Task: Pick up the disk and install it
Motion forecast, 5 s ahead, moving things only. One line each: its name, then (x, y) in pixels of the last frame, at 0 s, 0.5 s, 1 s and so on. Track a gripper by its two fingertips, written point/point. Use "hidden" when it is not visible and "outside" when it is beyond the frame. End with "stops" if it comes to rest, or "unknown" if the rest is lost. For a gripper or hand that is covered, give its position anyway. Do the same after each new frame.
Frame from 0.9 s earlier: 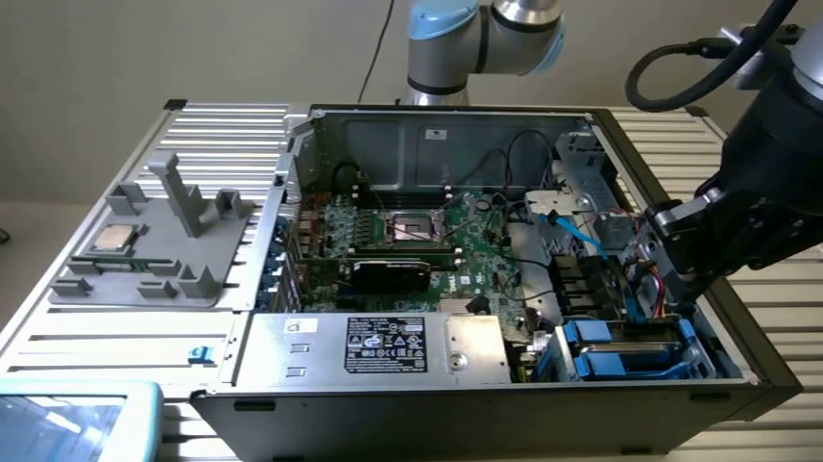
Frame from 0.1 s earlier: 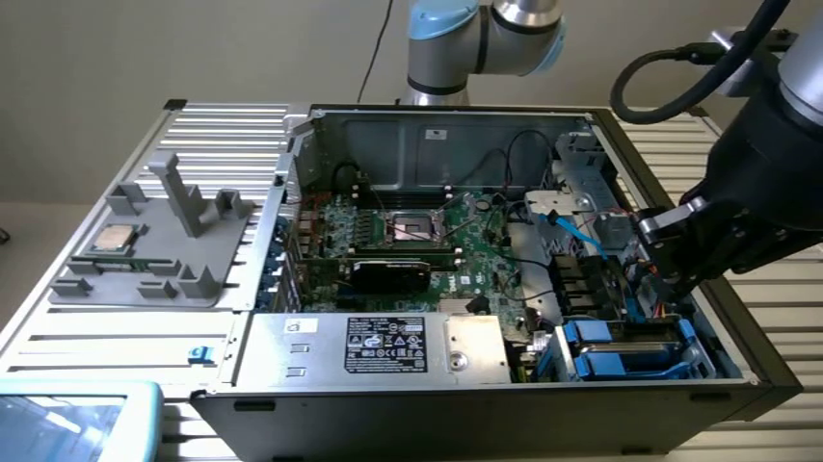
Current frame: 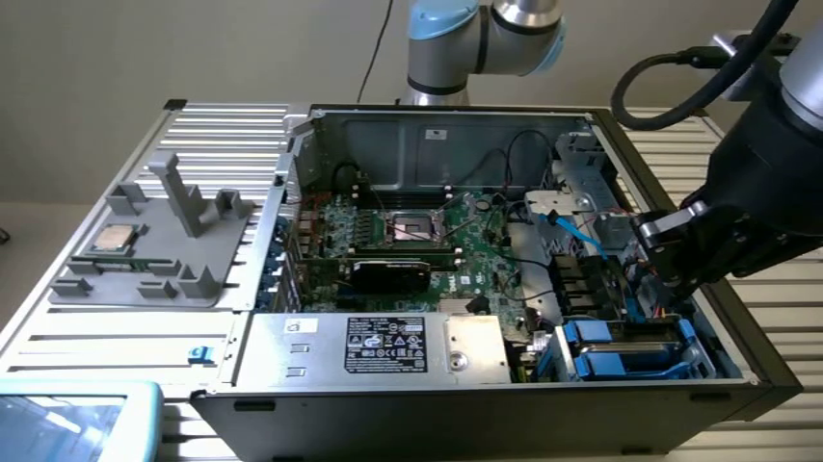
gripper: (664, 296)/(664, 296) (665, 310)/(664, 311) (656, 317)/(655, 317) (654, 319)/(654, 319) (650, 322)/(649, 322) (649, 322)/(648, 322) (646, 324)/(645, 324) (643, 327)/(642, 327) (643, 325)/(642, 325) (652, 315)/(652, 315) (665, 316)/(664, 316)

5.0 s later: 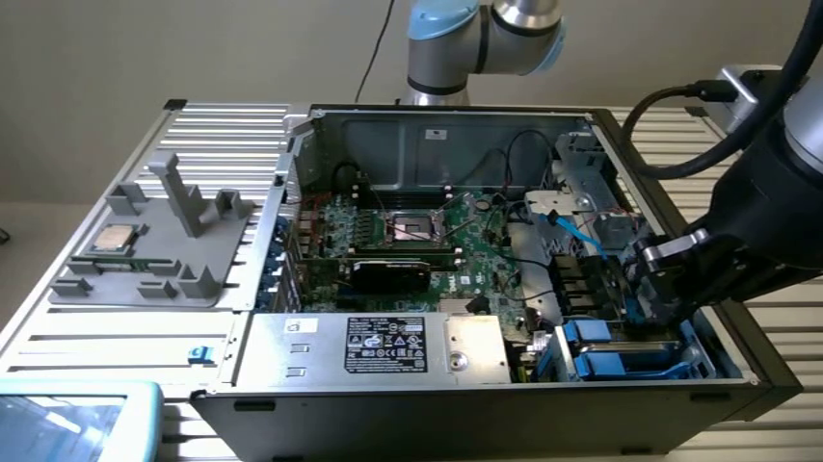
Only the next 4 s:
gripper: (665, 316)/(664, 316) (662, 321)/(661, 321) (658, 327)/(657, 327) (655, 330)/(655, 330) (665, 319)/(664, 319) (678, 303)/(678, 303) (688, 300)/(688, 300) stops

